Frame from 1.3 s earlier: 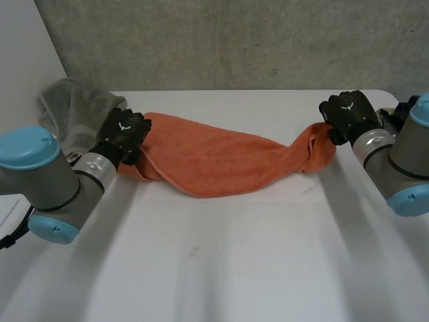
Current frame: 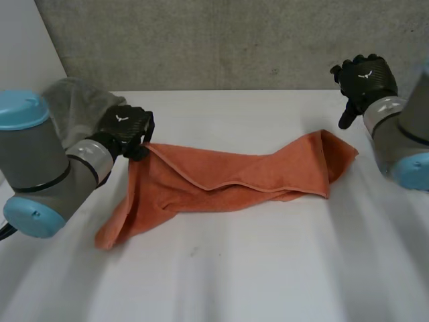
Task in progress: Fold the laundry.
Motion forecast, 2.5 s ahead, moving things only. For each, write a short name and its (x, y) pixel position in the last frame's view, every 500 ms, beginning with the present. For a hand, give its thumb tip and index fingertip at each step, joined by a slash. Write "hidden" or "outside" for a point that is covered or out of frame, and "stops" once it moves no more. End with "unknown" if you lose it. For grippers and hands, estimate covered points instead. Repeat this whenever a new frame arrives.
orange towel: (221, 180) (220, 178) (220, 182) (220, 185) (226, 168) (245, 114)
left black robot hand: (145, 151)/(149, 140) (147, 148)/(150, 137) (153, 156)/(156, 145) (154, 159)/(156, 149) (148, 139)/(152, 129) (128, 94)/(130, 82)
right black robot hand: (343, 125)/(334, 71) (306, 192)/(298, 172) (335, 162)/(327, 151) (326, 181)/(313, 158) (325, 137)/(315, 117) (334, 72)/(329, 55)

